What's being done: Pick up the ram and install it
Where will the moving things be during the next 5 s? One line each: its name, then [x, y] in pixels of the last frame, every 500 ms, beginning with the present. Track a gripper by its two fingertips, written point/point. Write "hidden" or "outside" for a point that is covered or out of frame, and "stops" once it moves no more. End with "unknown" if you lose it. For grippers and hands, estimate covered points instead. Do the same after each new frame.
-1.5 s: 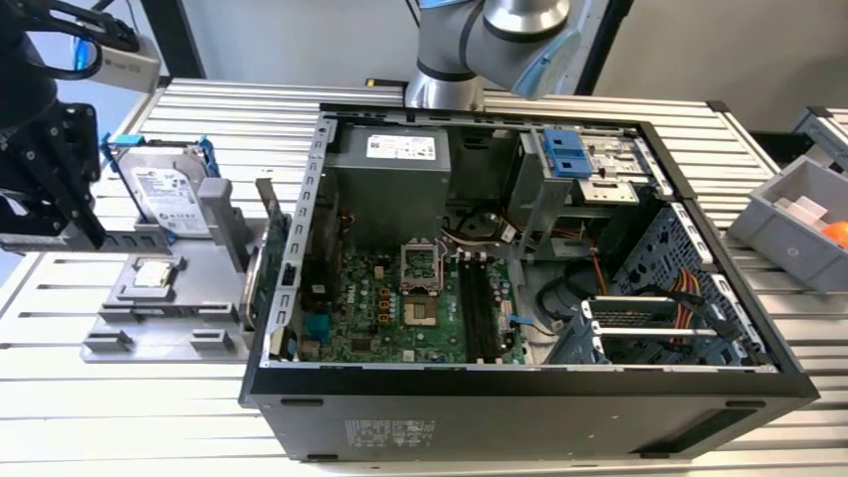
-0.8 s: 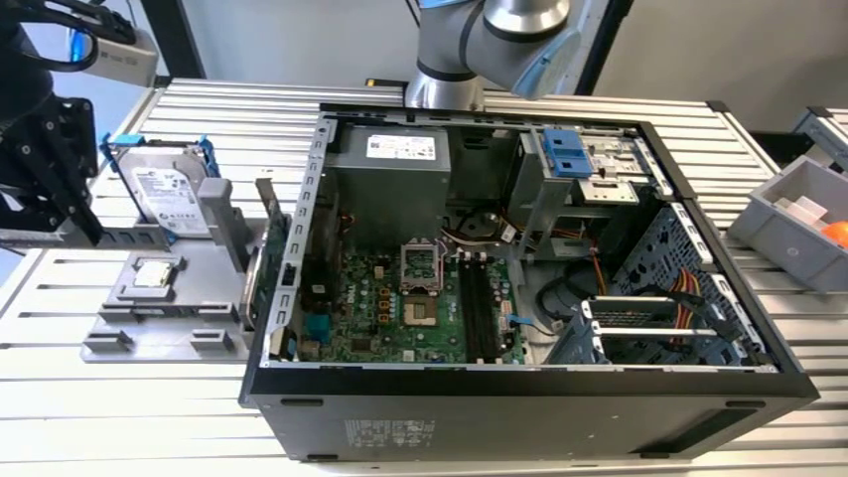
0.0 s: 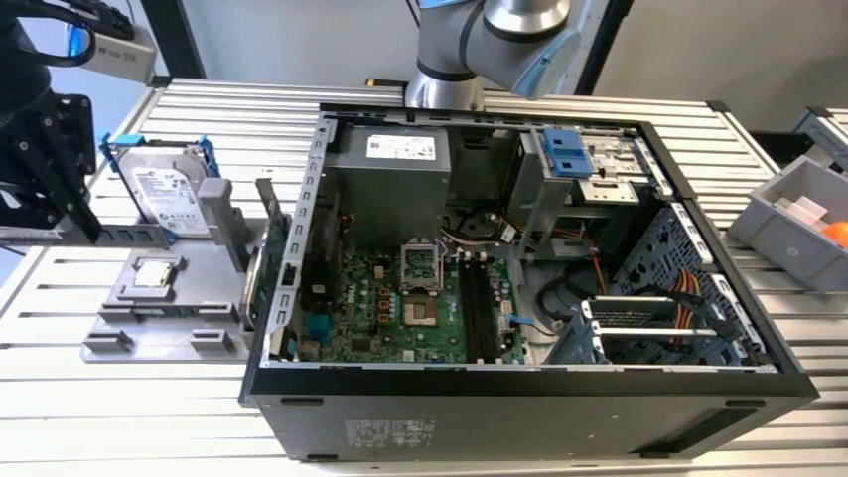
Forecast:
RAM stick: [73, 236] [72, 235] [70, 233] [70, 232] [68, 230] [66, 227] [64, 224] [63, 221] [61, 218] stops
gripper: [86, 235]/[86, 235] [85, 234]/[85, 234] [84, 233]/[84, 233] [83, 232]/[83, 232] [80, 229]/[80, 229] [79, 227]/[79, 227] [75, 223]/[75, 223] [71, 217]/[71, 217] [67, 212]/[67, 212] stops

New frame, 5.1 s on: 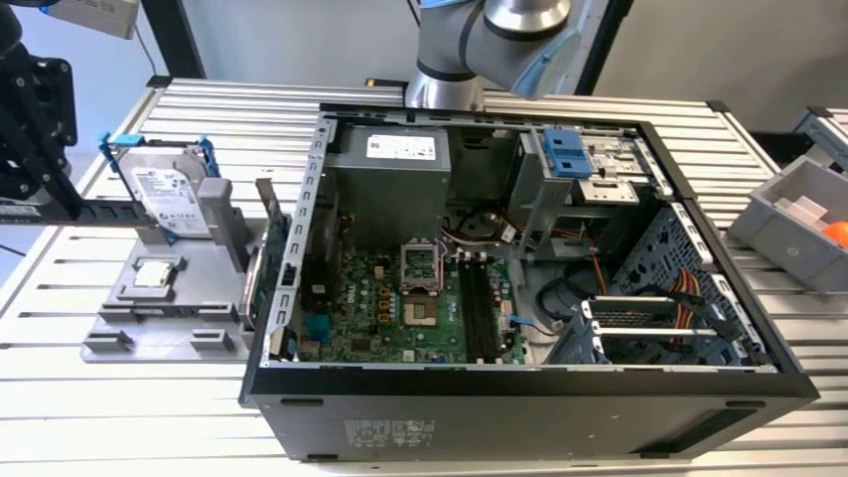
RAM stick: [58, 212] [68, 212] [78, 212] [88, 212] [98, 212] [107, 212] [117, 212] [128, 212] [138, 212] [142, 212] [146, 212]
gripper: [67, 212]/[67, 212] [79, 212]/[79, 212] [91, 212]/[91, 212] [99, 212]/[99, 212] [110, 212]/[110, 212] [123, 212]/[123, 212] [134, 212]/[134, 212] [144, 213]/[144, 213] [154, 213]/[154, 213] [162, 213]/[162, 213] [166, 213]/[166, 213]

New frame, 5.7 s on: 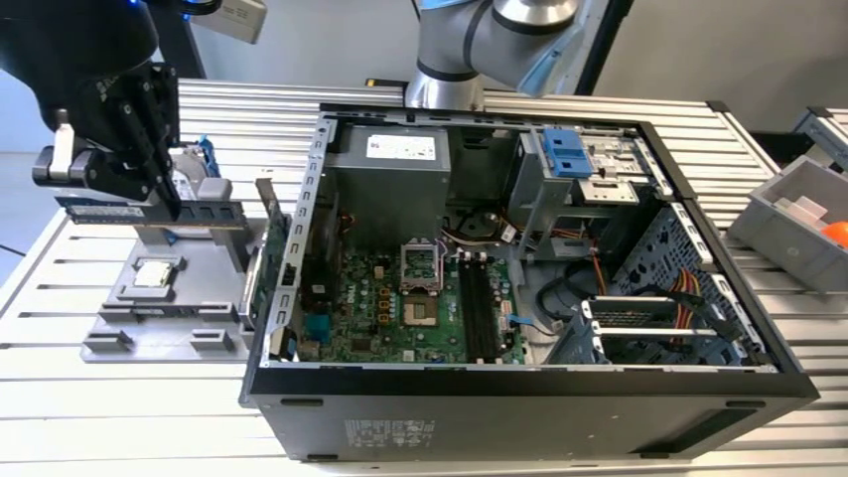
RAM stick: [152, 212] [152, 212] [156, 212] [162, 212] [170, 211] [182, 210] [195, 209] [209, 207] [221, 207] [231, 207] [245, 207]
gripper: [167, 213]/[167, 213] [167, 213]/[167, 213] [169, 213]/[169, 213] [179, 213]/[179, 213] [185, 211]/[185, 211] [201, 209]/[201, 209] [215, 207]/[215, 207] [226, 207]/[226, 207] [236, 207]/[236, 207] [247, 207]/[247, 207] [259, 207]/[259, 207]

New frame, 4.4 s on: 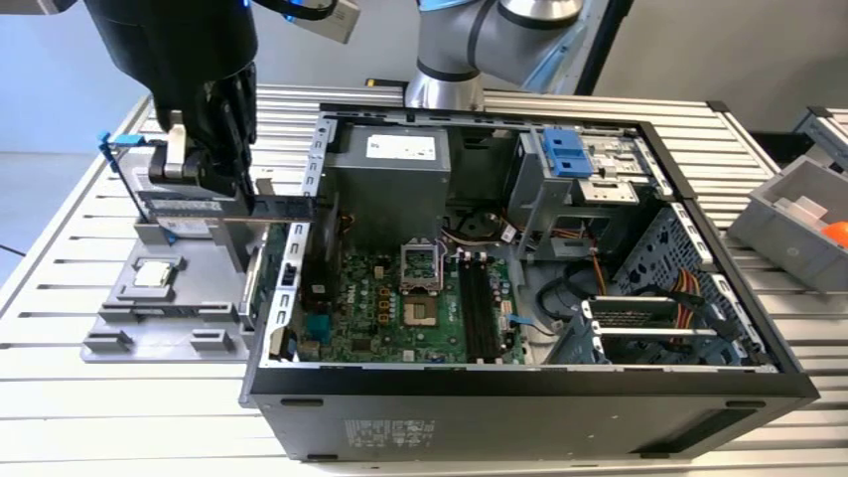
RAM stick: [228, 207] [242, 207] [254, 207] [264, 207] [274, 207] [289, 207] [306, 207] [316, 207] [325, 208] [337, 208] [348, 208]
gripper: [245, 207]/[245, 207] [256, 207]/[256, 207] [268, 207]/[268, 207] [279, 207]/[279, 207] [290, 207]/[290, 207] [301, 208]/[301, 208] [317, 208]/[317, 208] [330, 208]/[330, 208] [340, 208]/[340, 208] [352, 208]/[352, 208] [361, 208]/[361, 208]

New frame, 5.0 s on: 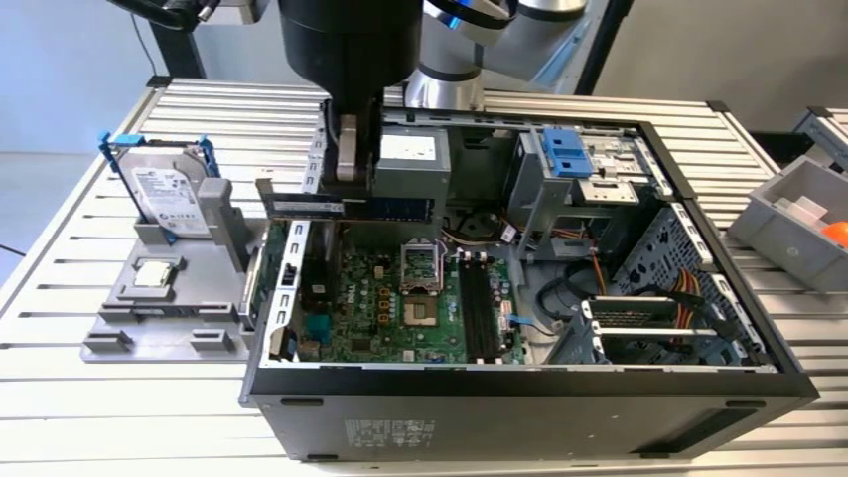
RAM stick: [348, 208] [358, 208] [369, 208] [385, 208] [401, 208] [414, 208] [425, 208] [436, 208] [447, 208] [460, 208] [470, 208]
gripper: [361, 208]/[361, 208] [369, 209]/[369, 209] [386, 209]/[386, 209] [401, 209]/[401, 209] [415, 209]/[415, 209] [428, 209]/[428, 209] [440, 210]/[440, 210] [451, 210]/[451, 210] [462, 210]/[462, 210] [471, 210]/[471, 210] [481, 210]/[481, 210]

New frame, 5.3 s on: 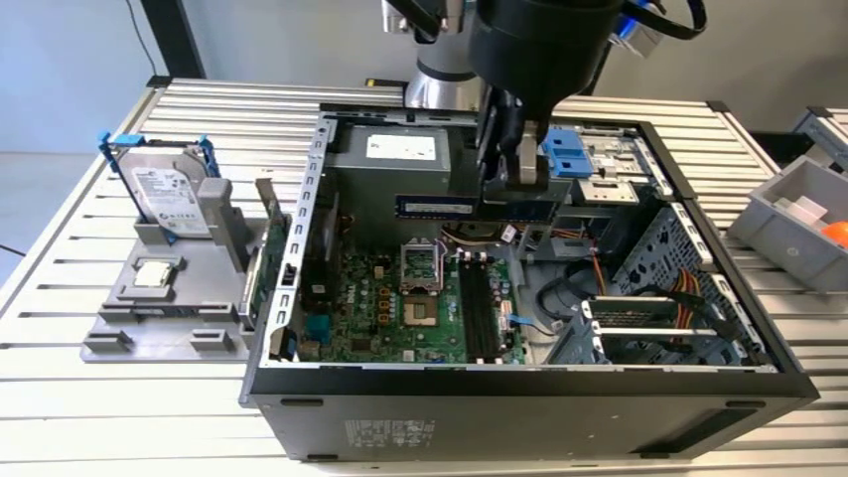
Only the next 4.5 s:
RAM stick: [476, 208] [487, 208] [496, 209] [507, 209] [518, 209] [527, 209] [536, 210] [547, 211] [558, 211] [568, 211]
gripper: [488, 210]/[488, 210] [498, 210]/[498, 210] [507, 210]/[507, 210] [517, 211]/[517, 211] [527, 211]/[527, 211] [535, 211]/[535, 211] [543, 211]/[543, 211] [554, 211]/[554, 211] [563, 211]/[563, 211] [573, 211]/[573, 211]

